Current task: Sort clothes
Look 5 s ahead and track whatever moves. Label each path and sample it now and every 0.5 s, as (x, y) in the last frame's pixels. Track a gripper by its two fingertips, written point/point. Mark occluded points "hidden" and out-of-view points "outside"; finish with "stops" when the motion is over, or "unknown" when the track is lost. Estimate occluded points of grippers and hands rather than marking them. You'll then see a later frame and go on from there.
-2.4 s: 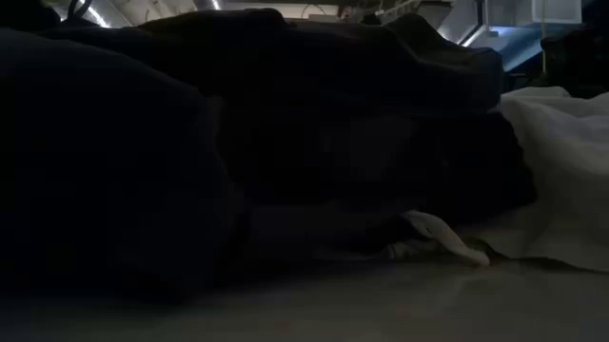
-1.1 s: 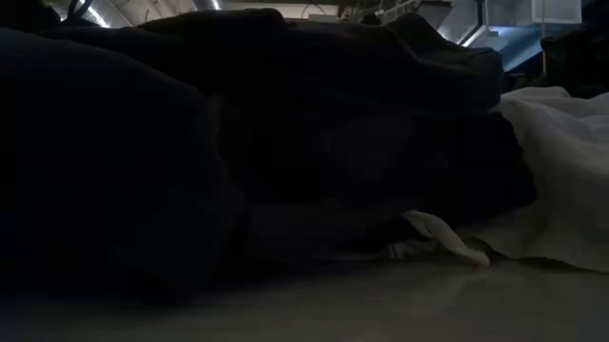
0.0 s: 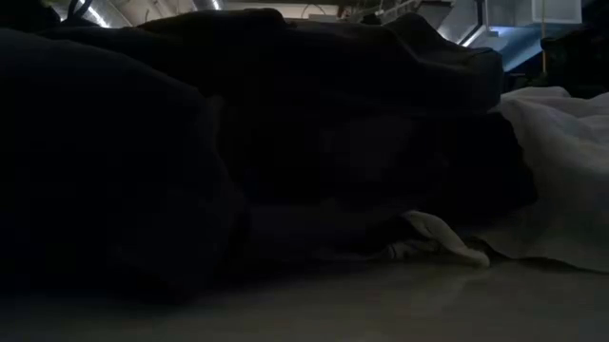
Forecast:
teal garment: hidden (112, 57) (105, 38) (114, 21) hidden hidden hidden hidden hidden hidden hidden
left gripper: outside (90, 33)/(105, 27) outside outside (135, 52)/(154, 52) (125, 61)/(147, 61) (142, 86)/(169, 86) (146, 111)/(174, 111) (158, 119)/(174, 119) outside outside
right gripper: (504, 106)/(523, 112) (501, 105)/(520, 111) (499, 105)/(518, 110) (495, 105)/(514, 110) stops

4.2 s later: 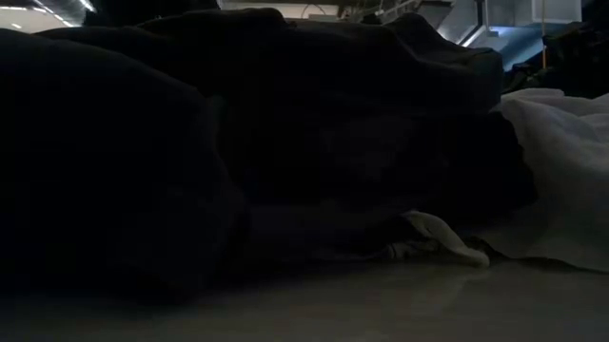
teal garment: hidden hidden hidden (192, 16) (177, 12) (209, 14) hidden hidden hidden hidden hidden
left gripper: (167, 119)/(176, 119) outside outside outside outside outside (177, 59)/(206, 59) (184, 69)/(213, 69) (181, 57)/(209, 57) (147, 71)/(176, 71) (86, 95)/(114, 95)

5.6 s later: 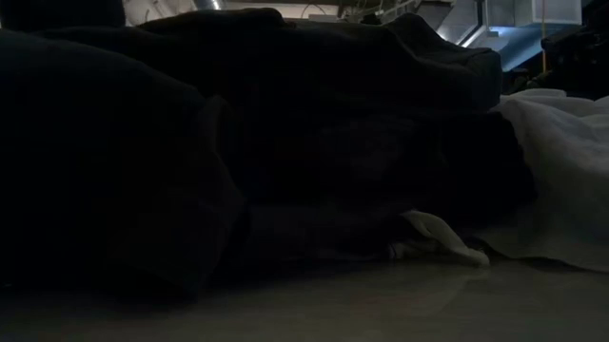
left gripper: (67, 114)/(90, 114) (81, 109)/(100, 109) (114, 95)/(128, 95) (132, 89)/(146, 89) (149, 82)/(163, 82) (167, 76)/(181, 76) (152, 70)/(170, 70) (141, 65)/(165, 65) (133, 57)/(157, 57) outside outside

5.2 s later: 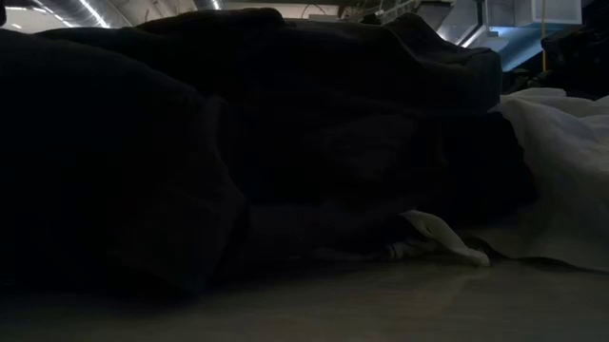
left gripper: outside outside (138, 28)/(160, 25) (147, 38)/(171, 35) (163, 53)/(190, 52) (176, 62)/(205, 62) (203, 62)/(234, 62) (223, 64)/(256, 64) (209, 68)/(243, 68) (183, 75)/(212, 75) (199, 81)/(217, 81)
right gripper: (491, 110)/(510, 116) (491, 110)/(510, 116) (491, 110)/(510, 116) (491, 110)/(510, 116) (491, 110)/(510, 116) (491, 110)/(510, 116) (490, 108)/(509, 114) (486, 103)/(505, 109) (469, 94)/(488, 103) (446, 96)/(465, 105) (437, 105)/(456, 113)

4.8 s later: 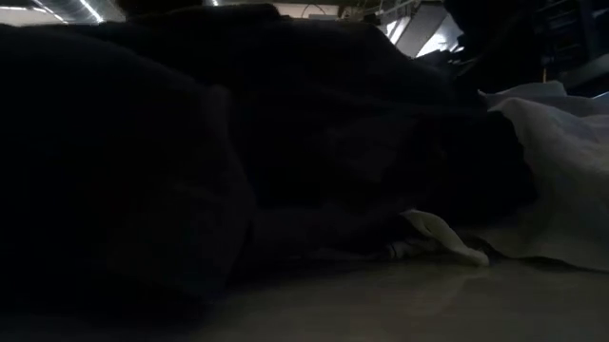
dark gray garment: (192, 135) (192, 135) (183, 141) (215, 112) (228, 107) (228, 102) (260, 38) (236, 39) (198, 60) (186, 78) hidden
blue towel: hidden hidden hidden (219, 138) (197, 102) (159, 66) (172, 104) (182, 117) stops
maroon garment: hidden hidden hidden (143, 195) (121, 173) (90, 145) (89, 164) (92, 172) stops
left gripper: (186, 81)/(209, 81) (219, 81)/(228, 81) (231, 49)/(241, 49) outside outside outside outside outside outside (185, 64)/(206, 64) (182, 86)/(208, 86)
right gripper: (438, 105)/(457, 112) (436, 106)/(455, 114) (434, 106)/(453, 114) (438, 93)/(458, 103) (440, 94)/(459, 104) (439, 99)/(458, 109) (436, 103)/(455, 112) (434, 107)/(452, 115) (432, 114)/(452, 120) (431, 125)/(455, 129) (436, 129)/(457, 131)

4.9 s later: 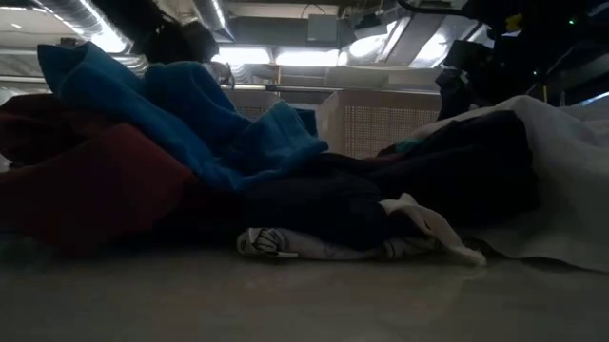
blue towel: (185, 120) (185, 120) (185, 120) (185, 120) (185, 121) (188, 128) (203, 152) (215, 137) (214, 100) (214, 64) (213, 42)
maroon garment: (93, 173) (93, 173) (93, 173) (93, 173) (93, 173) (93, 175) (94, 184) (103, 184) (106, 183) stops
left gripper: (181, 85)/(207, 85) (187, 80)/(218, 78) (195, 64)/(236, 57) (198, 55)/(246, 44) (177, 76)/(223, 63) (158, 105)/(201, 92) (156, 149)/(188, 147) (172, 126)/(183, 126) (185, 82)/(195, 82) (198, 38)/(208, 38) (206, 11)/(215, 11)
right gripper: (436, 129)/(457, 131) (435, 128)/(456, 131) (432, 127)/(453, 130) (430, 125)/(451, 129) (428, 125)/(449, 129) (426, 124)/(447, 128) (426, 124)/(447, 128) (424, 124)/(445, 128) stops

